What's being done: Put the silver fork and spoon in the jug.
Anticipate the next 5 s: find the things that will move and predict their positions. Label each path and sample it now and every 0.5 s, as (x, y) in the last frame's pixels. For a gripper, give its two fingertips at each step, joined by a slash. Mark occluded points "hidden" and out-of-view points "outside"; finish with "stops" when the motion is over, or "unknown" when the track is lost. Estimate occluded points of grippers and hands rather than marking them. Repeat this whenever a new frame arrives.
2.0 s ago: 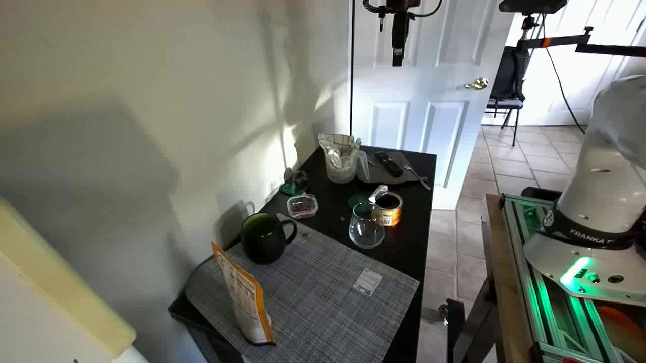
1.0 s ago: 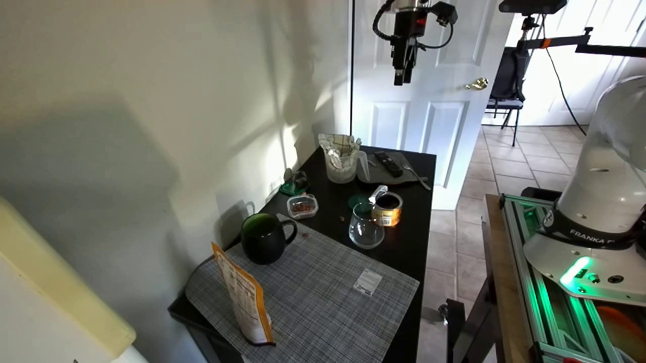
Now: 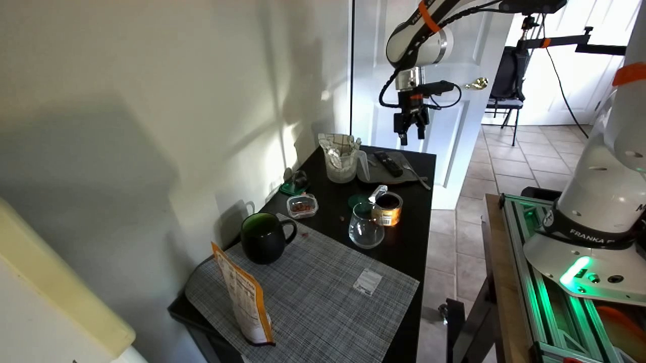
silver fork: (416, 175) (416, 175) (416, 175) (416, 175) (416, 175) (416, 175) (415, 169) (408, 139) (399, 112) (377, 102) (360, 95)
gripper: (421, 139)/(406, 146) (424, 145)/(409, 151) (428, 154)/(413, 159) (420, 157)/(408, 162) (415, 167)/(408, 170) (414, 170)/(411, 171) (414, 166)/(413, 167) (413, 142)/(411, 143) (399, 104)/(398, 104) (374, 78)/(373, 78) (360, 85)/(359, 86)

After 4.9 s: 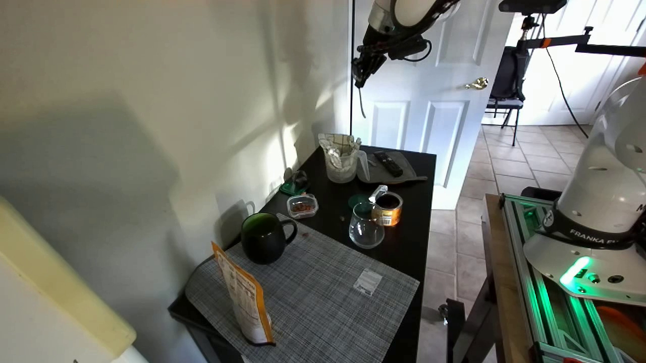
silver fork: (360, 94) (358, 101) (341, 126) (337, 143) (337, 147) (336, 151) stops
gripper: (360, 86)/(358, 87) (357, 93)/(355, 94) (340, 117)/(338, 118) (336, 131)/(334, 131) (343, 142)/(339, 144) (365, 113)/(348, 117) (390, 114)/(370, 115) (383, 121)/(363, 123) (377, 124)/(358, 127) (368, 144)/(352, 147) (362, 156)/(355, 157)

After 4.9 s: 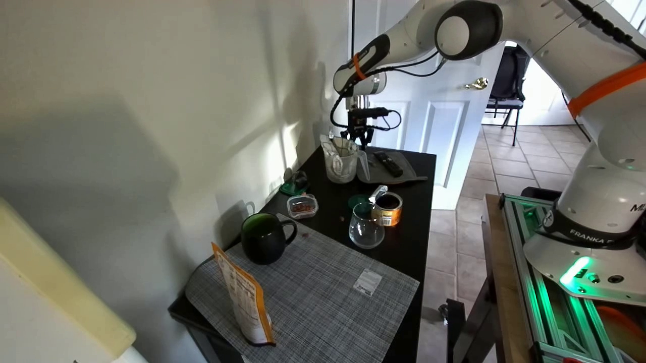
silver spoon: (364, 158) (364, 158) (364, 158) (362, 154) (358, 144) (354, 133) (352, 121) (348, 111) (336, 113) (326, 133) (333, 149)
gripper: (364, 154)/(353, 156) (365, 157)/(358, 159) (369, 158)/(365, 159) (367, 157)/(366, 157) (367, 141)/(365, 141) (358, 135)/(357, 136) (355, 124)/(353, 124) (352, 112)/(351, 113) (338, 114)/(337, 115) (328, 136)/(327, 137) (335, 150)/(334, 151)

